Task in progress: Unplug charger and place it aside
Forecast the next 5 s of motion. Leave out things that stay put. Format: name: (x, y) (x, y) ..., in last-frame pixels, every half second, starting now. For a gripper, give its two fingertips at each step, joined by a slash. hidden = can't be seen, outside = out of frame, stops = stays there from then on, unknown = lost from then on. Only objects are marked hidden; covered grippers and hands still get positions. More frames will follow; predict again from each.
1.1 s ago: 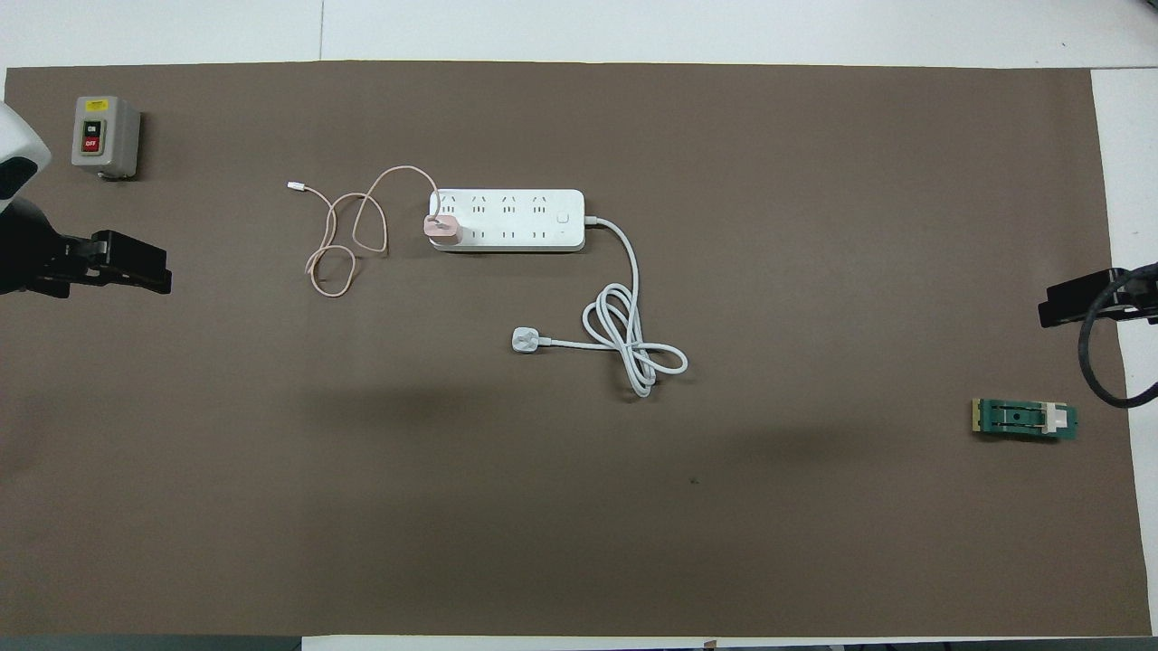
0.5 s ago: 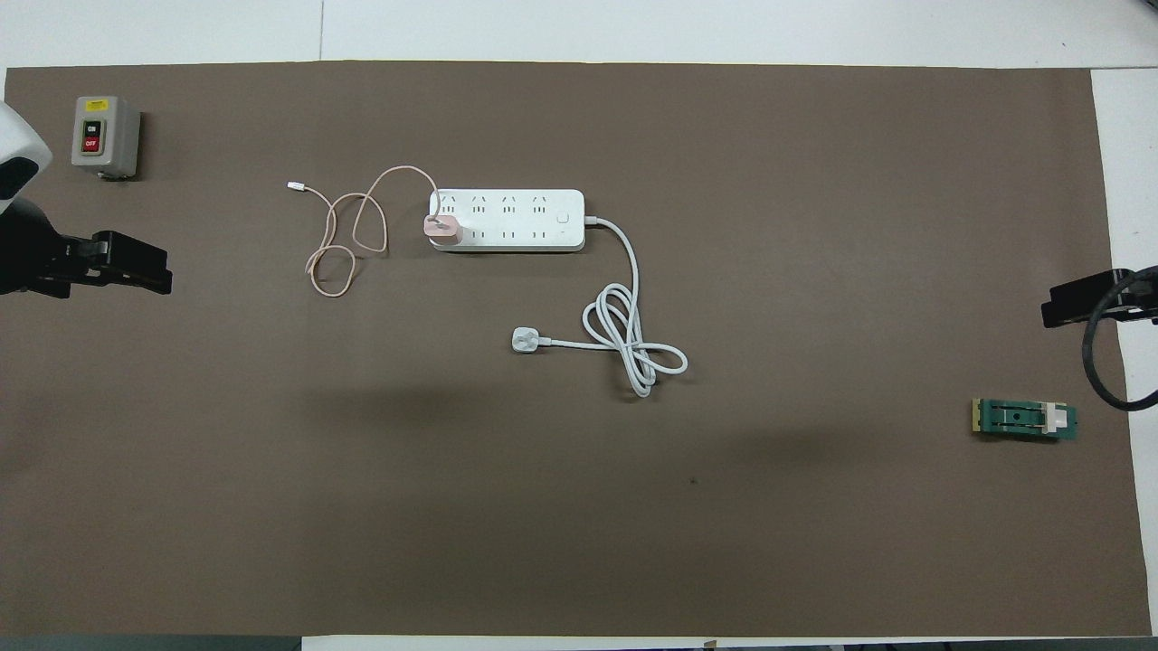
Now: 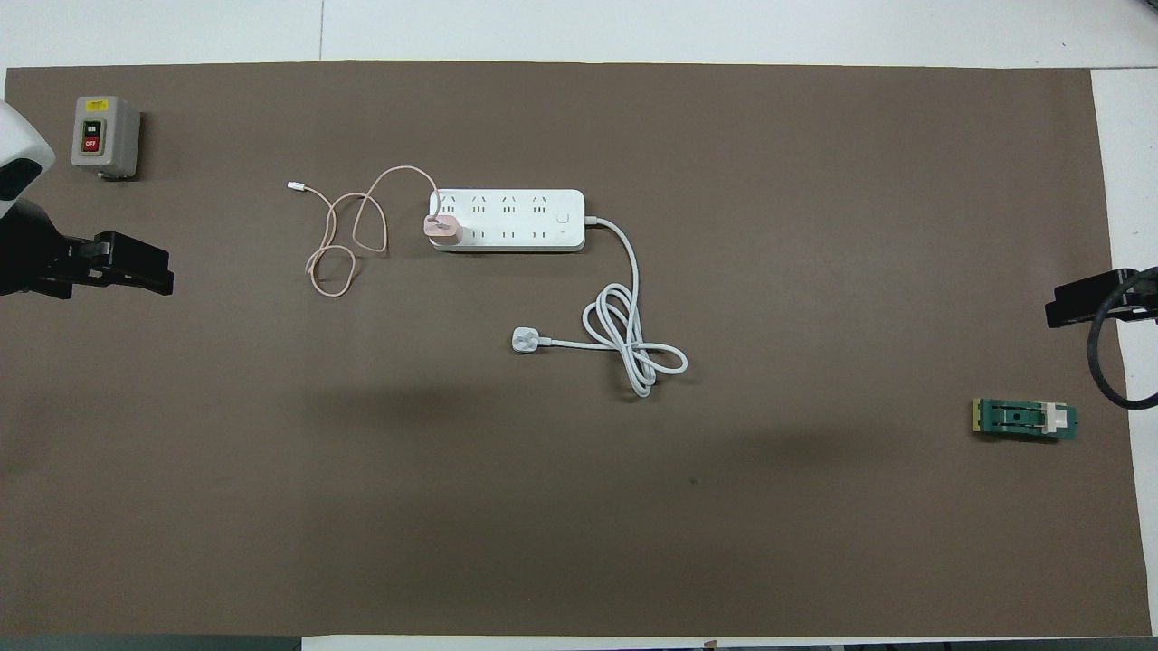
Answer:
robot's left gripper: (162, 283)/(66, 288) (161, 283)/(65, 289) (202, 273)/(108, 302) (267, 222)/(208, 285) (318, 166)/(302, 240) (414, 162)/(410, 229) (431, 185)/(425, 248) (441, 200)/(434, 260) (446, 208)/(440, 258) (446, 209)/(441, 255) (445, 218)/(442, 244)
robot's right gripper: (1156, 311)/(1055, 314) (1140, 314)/(1038, 310) (1007, 318)/(917, 287) (773, 309)/(722, 246) (644, 295)/(622, 226) (578, 271)/(572, 207) (560, 264)/(555, 205) (558, 254)/(554, 194) stops

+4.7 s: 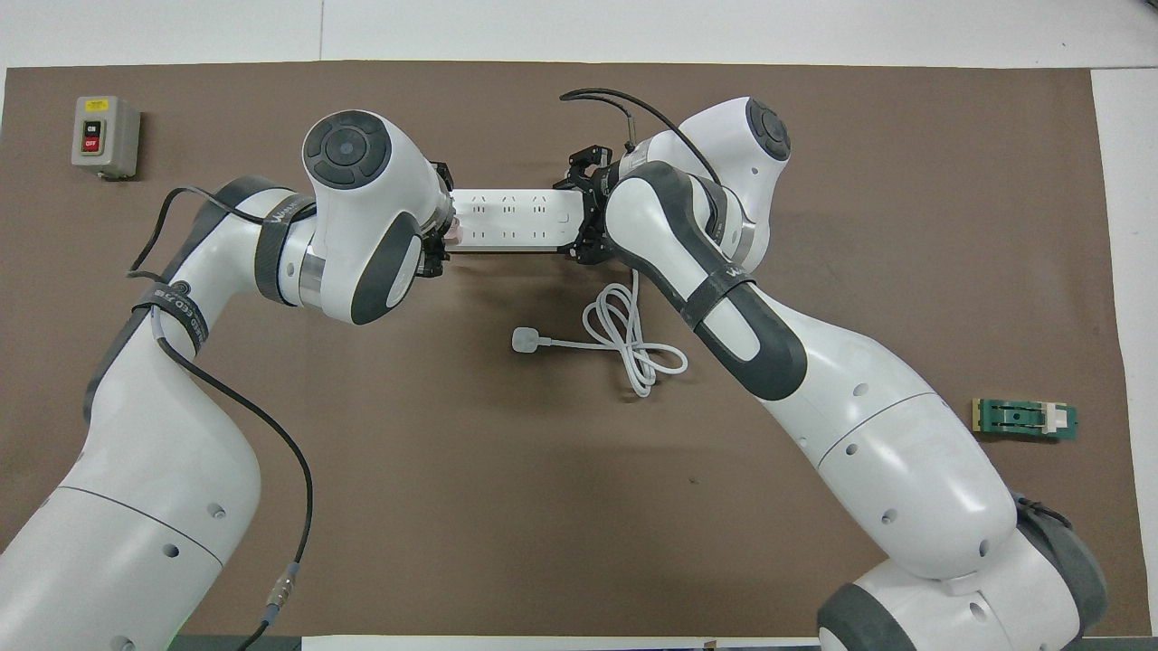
pink charger with cable: (441, 228) (441, 228) (425, 223) (393, 218) (214, 206) hidden (226, 342) (246, 369) (259, 387) stops
robot's left gripper: (446, 211)/(441, 253) (444, 219)/(442, 241) (444, 218)/(441, 241) (399, 200)/(393, 224) (155, 203)/(135, 228) (31, 243)/(5, 263) (106, 260)/(47, 302) (125, 269)/(39, 312) (113, 310)/(15, 339) (131, 305)/(33, 326) (125, 302)/(28, 315)
robot's right gripper: (563, 247)/(558, 192) (563, 247)/(558, 192) (563, 247)/(558, 192) (563, 247)/(558, 192) (562, 246)/(558, 187) (604, 211)/(599, 143) (799, 211)/(755, 143) (976, 215)/(898, 186) (1095, 239)/(997, 239) (1110, 284)/(1009, 288) (1108, 279)/(1006, 284)

